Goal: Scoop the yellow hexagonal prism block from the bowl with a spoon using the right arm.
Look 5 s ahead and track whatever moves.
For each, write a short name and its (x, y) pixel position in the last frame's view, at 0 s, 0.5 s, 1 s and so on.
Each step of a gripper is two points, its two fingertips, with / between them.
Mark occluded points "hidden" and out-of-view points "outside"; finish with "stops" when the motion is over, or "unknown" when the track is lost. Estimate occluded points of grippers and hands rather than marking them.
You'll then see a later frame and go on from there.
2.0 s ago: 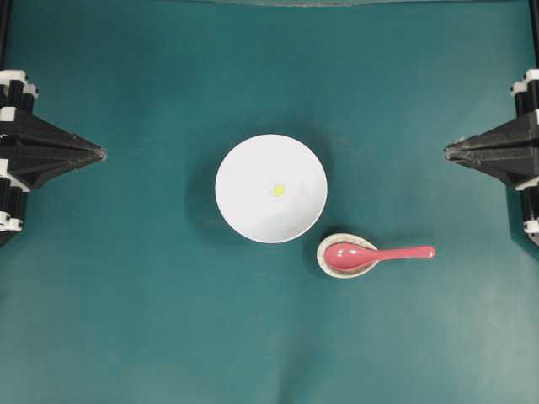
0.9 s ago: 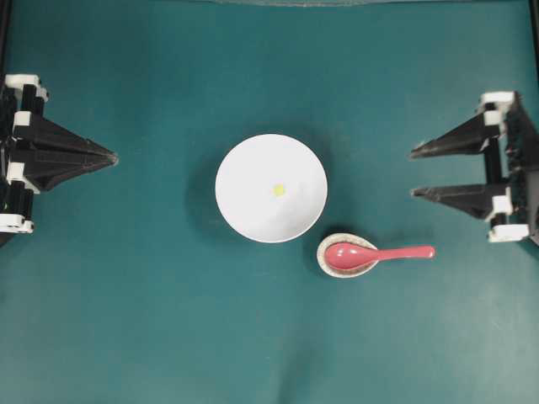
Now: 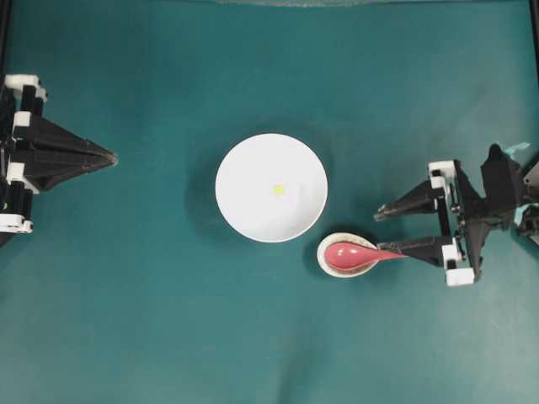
red spoon: (374, 255) (374, 255) (374, 255) (374, 255) (374, 255) (374, 255) (372, 253) (370, 249) (355, 217) (339, 189) (331, 179)
right gripper: (376, 215)/(378, 247) (379, 232)/(381, 262) (380, 239)/(383, 268) (381, 241)/(383, 268) (382, 242)/(384, 268) (381, 245)/(383, 266) (381, 246)/(382, 261) (380, 241)/(382, 257) (366, 209)/(367, 225) (349, 180)/(350, 196) (347, 166)/(347, 182)

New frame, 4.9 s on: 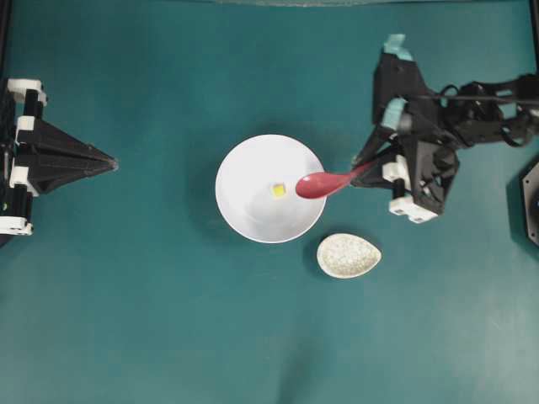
red spoon: (334, 178) (319, 181) (318, 183) (314, 185) (308, 184) (297, 180) (287, 181) (279, 181) (270, 181) stops
yellow hexagonal block: (279, 190) (279, 190) (279, 190) (279, 190) (275, 190) (263, 188) (253, 189) (245, 185) (237, 181) (236, 179) (233, 177)
right gripper: (352, 165)/(352, 182) (328, 169)/(328, 182) (325, 172)/(325, 184) (320, 175)/(320, 186) (313, 174)/(313, 185) (303, 171)/(303, 182) (293, 172)/(293, 184) (285, 172)/(285, 184) (276, 173)/(276, 185) (282, 169)/(281, 184) (281, 170)/(279, 185)

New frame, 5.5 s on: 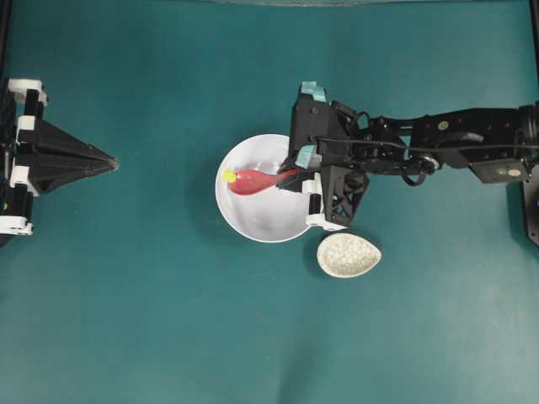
red spoon: (271, 178) (277, 175) (282, 172) (307, 184) (326, 195) (322, 192) (312, 189) (295, 188) (281, 185) (273, 182) (277, 185)
yellow hexagonal block: (230, 176) (238, 179) (252, 187) (261, 190) (266, 192) (266, 192) (264, 191) (257, 188) (246, 184) (235, 179) (239, 178)
right gripper: (279, 171)/(277, 186) (285, 168)/(283, 183) (291, 164)/(289, 179) (320, 175)/(320, 191) (340, 185)/(340, 200) (331, 184)/(330, 197) (317, 182)/(317, 194) (301, 181)/(300, 194) (287, 178)/(285, 191) (280, 175)/(277, 189) (288, 178)/(284, 193)

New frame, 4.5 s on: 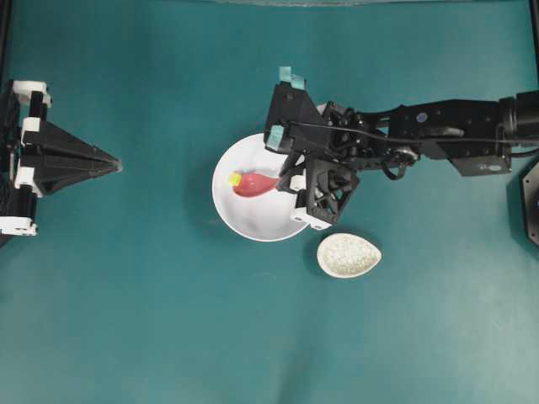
red spoon: (273, 182) (277, 185) (279, 184) (276, 182) (302, 183) (315, 185) (309, 188) (304, 192) (291, 188) (276, 184) (274, 175)
yellow hexagonal block: (235, 178) (239, 178) (241, 173) (274, 192) (273, 191) (273, 190) (273, 190) (266, 187) (257, 177) (250, 168) (276, 204)
right gripper: (280, 175)/(277, 189) (288, 178)/(284, 193) (289, 178)/(286, 193) (286, 175)/(284, 189) (313, 175)/(311, 189) (325, 177)/(323, 191) (317, 181)/(316, 194) (311, 185)/(310, 198) (299, 182)/(297, 195) (286, 178)/(283, 191) (288, 168)/(285, 183)

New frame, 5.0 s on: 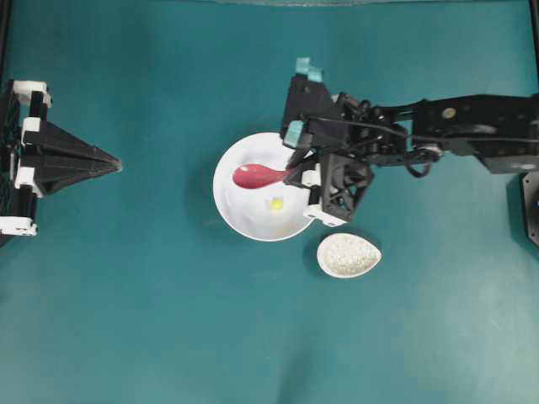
red spoon: (274, 175) (310, 178) (310, 182) (307, 186) (305, 195) (291, 194) (272, 191) (262, 189) (262, 185) (290, 182) (306, 184)
yellow hexagonal block: (276, 204) (276, 204) (276, 204) (276, 204) (275, 204) (257, 196) (242, 183) hidden hidden (259, 188) (259, 188)
right gripper: (287, 168)/(285, 183) (322, 172)/(320, 185) (317, 175)/(315, 187) (311, 178)/(310, 190) (307, 188)/(307, 199) (295, 188)/(294, 200) (279, 185)/(277, 198) (271, 183)/(269, 196) (271, 178)/(270, 193) (300, 176)/(298, 189) (316, 178)/(314, 191)

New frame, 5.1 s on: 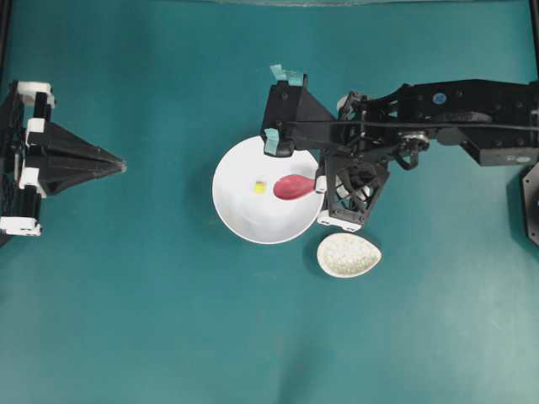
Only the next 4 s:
red spoon: (309, 184) (303, 190) (290, 189) (280, 186) (277, 184) (278, 182) (275, 175) (283, 161) (296, 155)
yellow hexagonal block: (259, 188) (259, 188) (251, 184) (241, 180) (242, 179) (251, 180) (249, 173) (255, 157) (266, 151)
right gripper: (318, 178)/(317, 191) (310, 184)/(308, 197) (297, 183)/(295, 196) (290, 181)/(288, 194) (289, 179)/(287, 193) (291, 177)/(287, 191) (291, 169)/(287, 183) (303, 153)/(300, 169) (317, 146)/(314, 163)

